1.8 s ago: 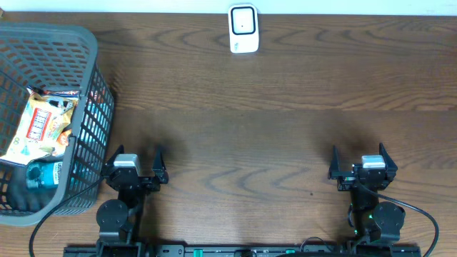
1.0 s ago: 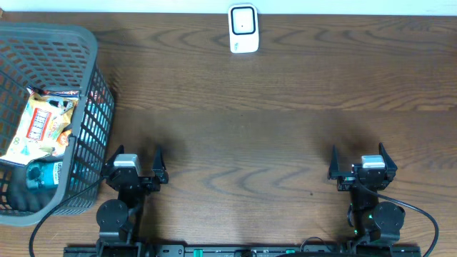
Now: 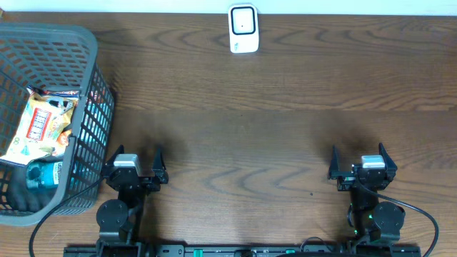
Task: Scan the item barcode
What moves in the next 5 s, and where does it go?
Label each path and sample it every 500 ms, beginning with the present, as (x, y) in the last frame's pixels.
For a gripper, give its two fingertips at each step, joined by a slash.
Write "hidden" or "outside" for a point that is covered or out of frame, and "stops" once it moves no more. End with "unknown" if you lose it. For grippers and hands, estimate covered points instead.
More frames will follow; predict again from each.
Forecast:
robot's left gripper: (125, 146)/(159, 146) (125, 146)/(159, 146) (125, 146)/(159, 146) (125, 146)/(159, 146) (125, 146)/(159, 146) (136, 142)/(170, 147) (97, 147)/(147, 161) (41, 125)/(109, 132) (33, 1)/(104, 9) (48, 65)/(104, 61) outside/(60, 51)

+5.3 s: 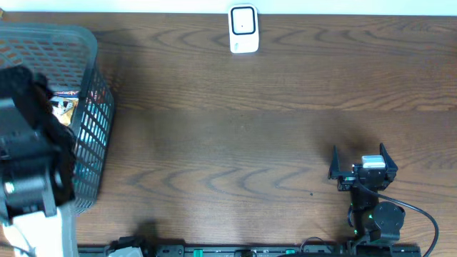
blue Listerine mouthwash bottle: hidden (53, 174) hidden hidden hidden hidden hidden (42, 140) (33, 102) (92, 89) (198, 94)
yellow and white snack bag: (41, 128) (41, 128) (41, 128) (41, 129) (40, 132) (41, 134) (45, 135) (49, 134) stops
robot's left gripper: outside/(0, 80) outside/(4, 135) (34, 184)/(42, 147) (54, 191)/(60, 157) (54, 189)/(58, 165) (52, 187)/(57, 165) (49, 178)/(51, 154) (8, 165)/(9, 138) outside (89, 60)/(88, 45) (205, 82)/(214, 72)

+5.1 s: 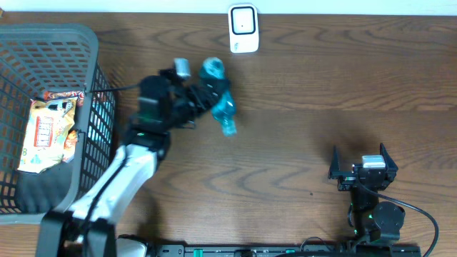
blue Listerine mouthwash bottle: (219, 95) (247, 127) (252, 140) stops
robot's left gripper: (218, 92)/(229, 82) (244, 127)/(259, 120) (246, 135)/(263, 131) (236, 138)/(261, 132) (237, 140)/(265, 135) (230, 142)/(259, 140) (189, 90)/(229, 92) (17, 102)/(53, 59) outside (3, 154)/(36, 125) (67, 162)/(70, 126)

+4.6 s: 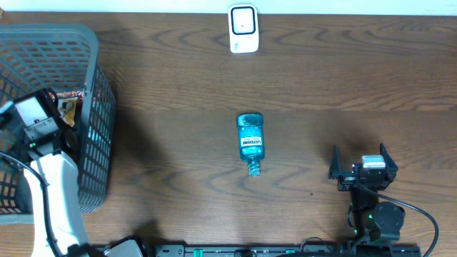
small orange packet: hidden hidden hidden hidden hidden (49, 121) (37, 88) (126, 62) (214, 110) (220, 125) (223, 131)
robot's left gripper: (15, 160)/(44, 129) (69, 162)/(68, 125) (79, 170)/(74, 137) (80, 164)/(77, 141) (76, 150)/(76, 148) (47, 133)/(47, 131) (24, 102)/(24, 100) (132, 72)/(133, 71) (212, 116)/(214, 116) (214, 139)/(216, 139) (214, 134)/(230, 128)

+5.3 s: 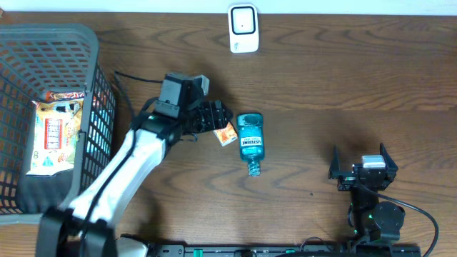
robot's left gripper: (210, 117)/(231, 112) (133, 69)/(172, 58) outside/(28, 78) outside/(19, 108) (21, 133)/(58, 119) (27, 140)/(63, 128) (33, 144)/(68, 133) (46, 137)/(47, 136) outside outside/(25, 96) (27, 138)/(63, 127)

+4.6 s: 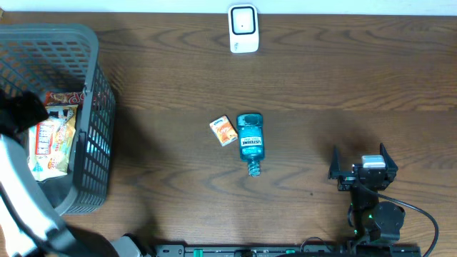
yellow and white snack bag: (51, 141) (50, 139) (49, 138) (27, 101) (97, 51) (263, 73) (276, 94) (289, 116) (293, 122) stops
robot's left gripper: outside/(34, 103) (28, 138)/(63, 127) (47, 132)/(49, 132) outside (108, 31)/(111, 31) (279, 75)/(281, 76) (301, 115)/(303, 116) (286, 114)/(310, 121) (282, 118)/(308, 124) stops

